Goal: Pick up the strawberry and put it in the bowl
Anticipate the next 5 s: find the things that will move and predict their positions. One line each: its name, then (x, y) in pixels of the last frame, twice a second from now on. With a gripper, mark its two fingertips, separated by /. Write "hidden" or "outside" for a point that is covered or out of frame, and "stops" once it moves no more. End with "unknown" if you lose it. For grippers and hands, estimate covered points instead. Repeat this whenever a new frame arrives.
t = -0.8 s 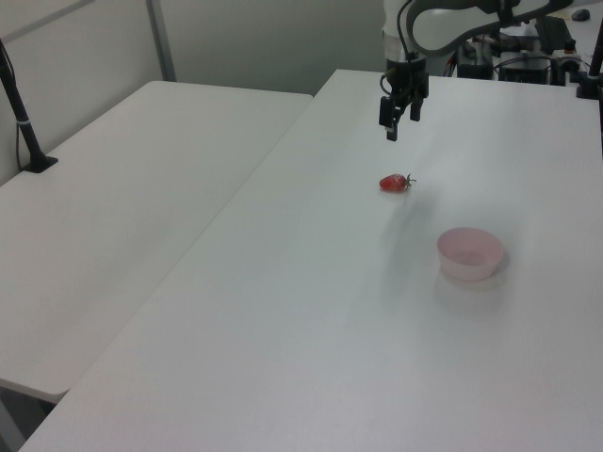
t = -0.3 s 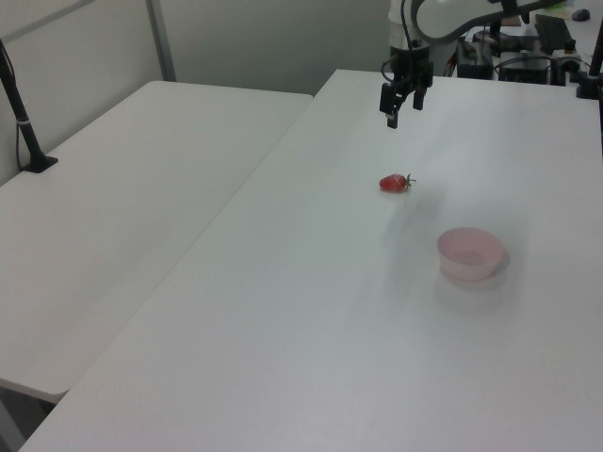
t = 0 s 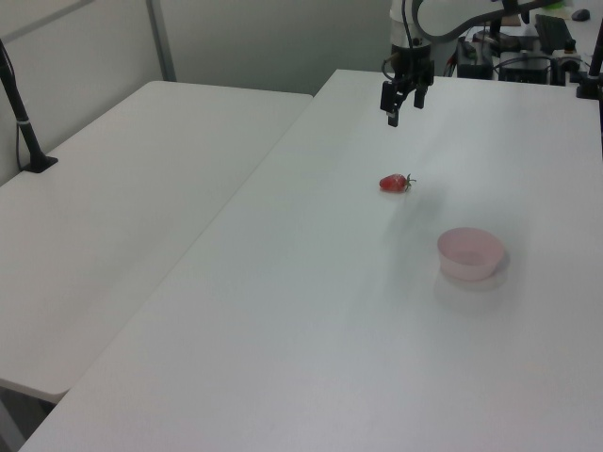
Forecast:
gripper: (418, 109)/(395, 126) (419, 108)/(395, 125) (419, 108)/(395, 124) (420, 105)/(396, 121) (421, 104)/(397, 120) (422, 101)/(397, 117) (422, 99)/(398, 115) (422, 93)/(399, 109) (426, 90)/(407, 106) (425, 95)/(411, 113) (419, 139)/(413, 158)

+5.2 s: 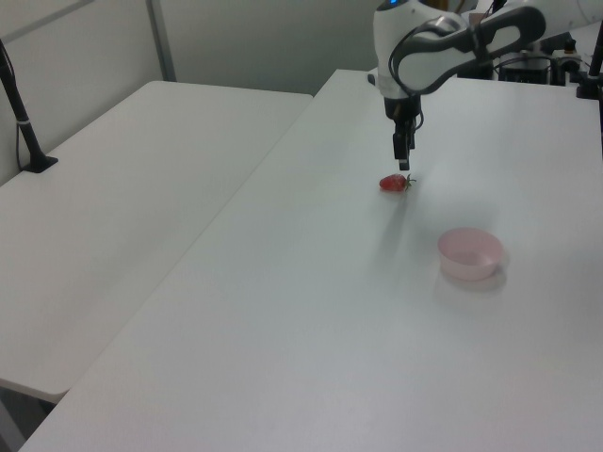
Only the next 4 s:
red strawberry: (396, 183) (396, 183) (396, 185) (401, 173) (421, 168) (451, 204) (464, 245) (465, 256) (465, 256)
gripper: (412, 150)/(407, 169) (399, 176)/(396, 194) (391, 185)/(389, 197) (394, 176)/(392, 186) (411, 170)/(411, 178) (445, 209)/(448, 218) (459, 222)/(461, 240) (440, 166)/(435, 192) (451, 82)/(439, 102)

